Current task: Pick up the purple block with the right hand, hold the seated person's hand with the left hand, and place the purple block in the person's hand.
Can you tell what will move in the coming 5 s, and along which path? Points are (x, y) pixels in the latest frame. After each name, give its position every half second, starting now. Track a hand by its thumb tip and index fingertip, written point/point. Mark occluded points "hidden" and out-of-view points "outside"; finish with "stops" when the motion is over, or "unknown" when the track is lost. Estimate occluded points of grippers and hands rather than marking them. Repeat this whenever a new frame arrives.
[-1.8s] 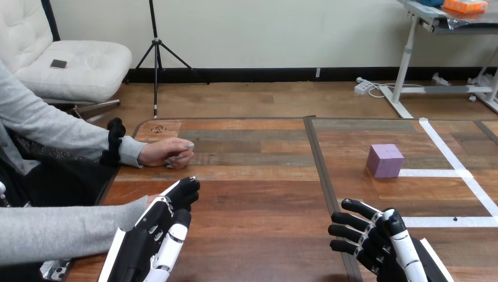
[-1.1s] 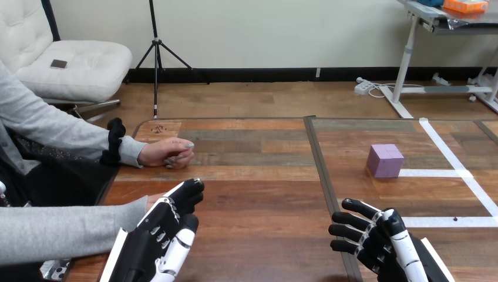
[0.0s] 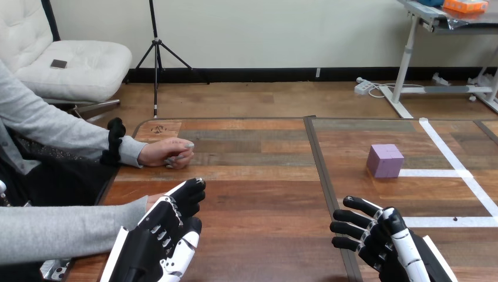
left robot hand: (195, 219)/(202, 181) (195, 218)/(206, 187) (195, 219)/(212, 195) (193, 218)/(213, 193) (192, 217)/(213, 192) (192, 218)/(213, 193) (193, 221)/(212, 195) (192, 224)/(212, 198) (194, 226)/(213, 201) (196, 228)/(214, 203) (198, 229)/(215, 204)
right robot hand: (387, 210)/(344, 200) (387, 203)/(342, 194) (391, 179)/(352, 169) (390, 160)/(350, 148) (389, 146)/(348, 134) (386, 141)/(345, 131) (384, 135)/(344, 127) (377, 129)/(342, 125) (370, 121)/(340, 121) (363, 110)/(340, 115) (359, 98)/(342, 107)

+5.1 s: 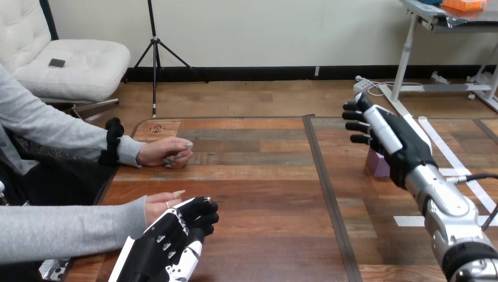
left robot hand: (198, 229)/(216, 203) (195, 227)/(213, 200) (189, 219)/(201, 187) (186, 216)/(195, 182) (185, 217)/(195, 181) (186, 217)/(195, 181) (187, 216)/(196, 181) (186, 214)/(195, 179) (185, 212)/(194, 175) stops
right robot hand: (360, 96)/(343, 105) (361, 79)/(347, 94) (364, 72)/(359, 91) (362, 75)/(371, 88) (356, 93)/(375, 96) (349, 114)/(376, 107) (346, 131)/(377, 117) (344, 143)/(376, 124) (344, 152)/(374, 130) (343, 159)/(373, 136) (343, 160)/(372, 139)

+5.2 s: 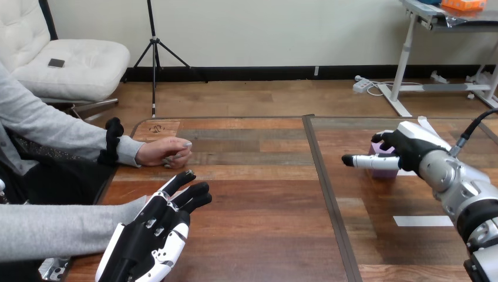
right robot hand: (343, 159)/(372, 139) (343, 156)/(371, 141) (343, 165)/(369, 157) (341, 179)/(366, 173) (340, 179)/(366, 172) (339, 180)/(366, 174) (340, 177)/(367, 187) (335, 185)/(361, 209) (326, 190)/(350, 224) (313, 165)/(329, 198) (301, 112)/(301, 135)

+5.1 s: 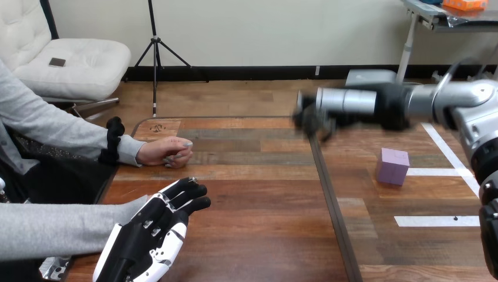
left robot hand: (182, 212)/(196, 181) (184, 213)/(197, 182) (185, 213)/(199, 183) (185, 213)/(200, 183) (186, 213)/(202, 184) (187, 214)/(207, 189) (185, 214)/(212, 196) (180, 213)/(208, 196) stops
right robot hand: (299, 101)/(296, 122) (314, 54)/(317, 69) (326, 65)/(341, 64) (338, 76)/(364, 59) (347, 88)/(383, 62) (349, 99)/(390, 72) (343, 104)/(385, 76) (338, 110)/(380, 84) (339, 125)/(378, 104) (341, 146)/(376, 133) (340, 156)/(374, 146)

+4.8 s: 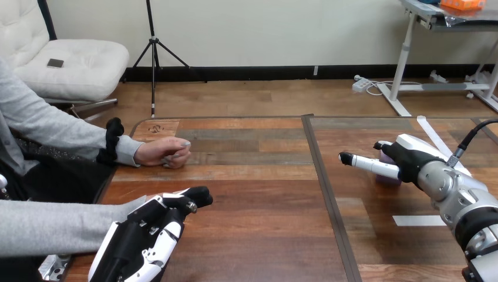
purple block: (391, 166) (391, 166) (390, 166) (389, 166) (384, 166) (371, 167) (366, 170) (363, 176) (361, 180) (360, 184) (356, 187)
left robot hand: (177, 210)/(208, 192) (176, 206)/(209, 194) (169, 200)/(206, 190) (168, 199)/(205, 189) (167, 198)/(203, 189) (167, 198)/(205, 189) (167, 197)/(203, 188) stops
right robot hand: (340, 157)/(374, 146) (341, 154)/(373, 146) (341, 154)/(372, 147) (341, 154)/(371, 147) (338, 155)/(368, 146) (331, 160)/(356, 147) (331, 168)/(352, 150) (334, 178)/(350, 155) (335, 187)/(348, 159) (336, 193)/(345, 164) (336, 200)/(343, 167)

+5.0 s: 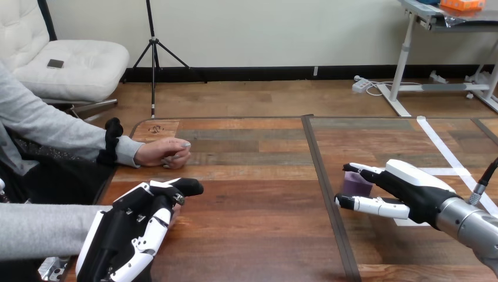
left robot hand: (163, 196)/(202, 186) (164, 197)/(202, 186) (165, 198)/(202, 186) (169, 203)/(204, 191) (172, 209)/(206, 196) (174, 211)/(207, 197) (174, 210)/(208, 196) (174, 209)/(208, 196) (174, 209)/(207, 196) stops
right robot hand: (336, 200)/(343, 167) (338, 196)/(346, 163) (340, 192)/(349, 158) (344, 178)/(354, 143) (348, 161)/(359, 124) (352, 142)/(363, 105) (353, 137)/(369, 96) (351, 155)/(372, 111) (341, 185)/(365, 139) (339, 192)/(364, 151) (339, 194)/(368, 157)

